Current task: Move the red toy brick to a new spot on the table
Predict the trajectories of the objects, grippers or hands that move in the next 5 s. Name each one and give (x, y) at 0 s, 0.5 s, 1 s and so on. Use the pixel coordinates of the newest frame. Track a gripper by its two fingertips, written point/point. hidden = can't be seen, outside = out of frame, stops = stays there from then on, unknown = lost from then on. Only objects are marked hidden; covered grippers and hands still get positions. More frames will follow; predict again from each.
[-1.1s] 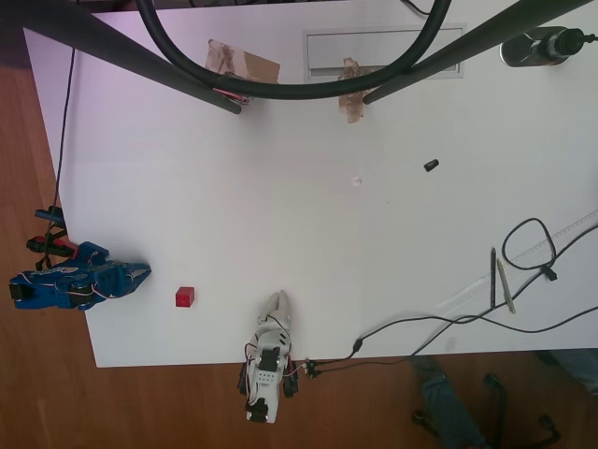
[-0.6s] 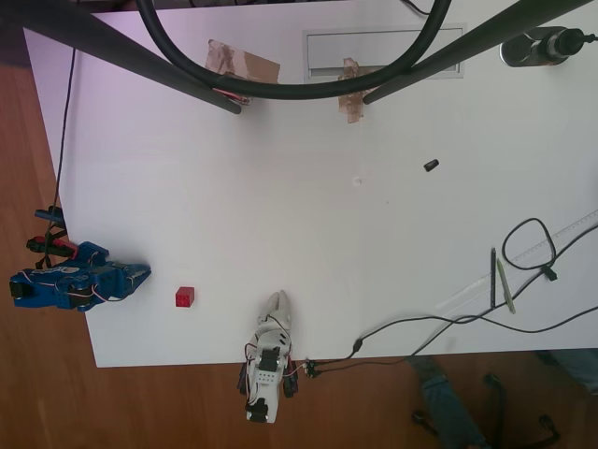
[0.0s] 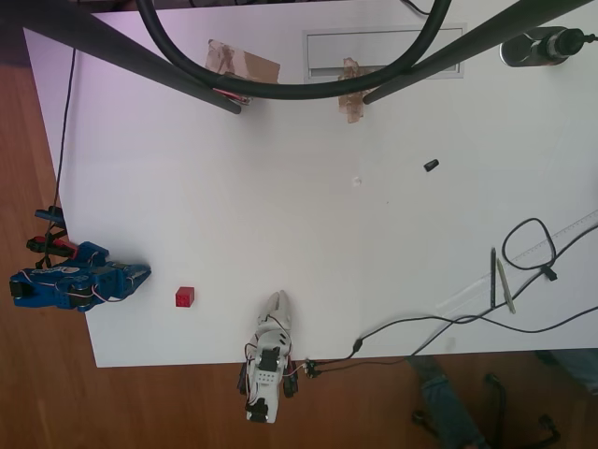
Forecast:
red toy brick: (185, 297) (185, 297) (185, 297) (185, 297) (185, 298) (189, 292) (203, 273) (218, 255) (229, 244) stops
gripper: (153, 270)/(153, 270) (159, 277)/(159, 277) (181, 298)/(184, 286) (189, 313)/(194, 287) (192, 311)/(195, 297) (194, 301)/(196, 289) (214, 280)/(215, 268) (228, 258)/(230, 247) (242, 251)/(244, 241) (241, 252)/(245, 236) (214, 291)/(216, 284)

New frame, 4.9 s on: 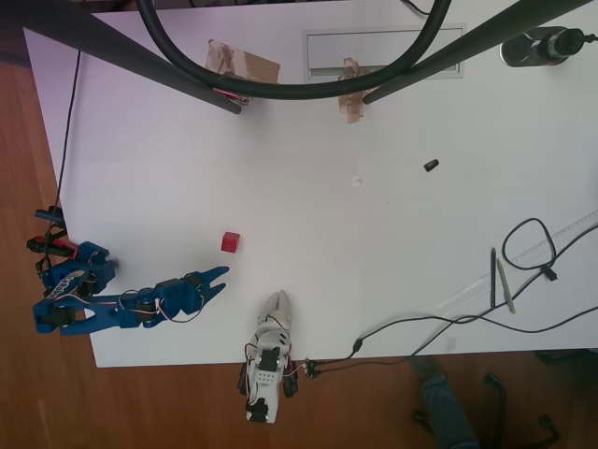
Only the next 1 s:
gripper: (229, 283)/(233, 272) (165, 285)/(165, 285) (152, 276)/(153, 273)

